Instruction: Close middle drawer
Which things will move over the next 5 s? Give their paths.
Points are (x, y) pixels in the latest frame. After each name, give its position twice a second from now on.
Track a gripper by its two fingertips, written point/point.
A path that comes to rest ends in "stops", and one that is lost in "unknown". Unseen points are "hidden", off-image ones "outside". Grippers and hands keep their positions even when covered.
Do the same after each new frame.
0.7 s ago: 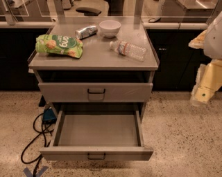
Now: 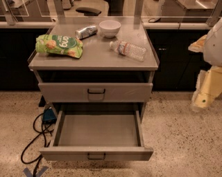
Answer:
robot gripper: (189, 49)/(195, 110) (180, 83)/(186, 135) (170, 116)/(177, 160) (162, 142)/(167, 176) (157, 150)/(161, 176) (155, 153)/(159, 176) (145, 164)/(152, 176) (133, 173)/(142, 176) (131, 172)/(137, 176) (133, 169)/(134, 176) (134, 164)/(130, 176)

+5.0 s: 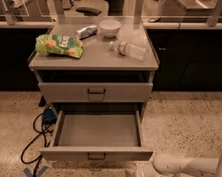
robot gripper: (134, 164)/(130, 176) (131, 159)/(126, 176) (130, 158)/(125, 176) (131, 160)/(127, 176) (136, 167)/(132, 176) (135, 163)/(131, 176) (134, 160)/(130, 176) (133, 158)/(128, 176) (133, 158)/(124, 175) (131, 159)/(120, 174) (128, 157)/(115, 170)

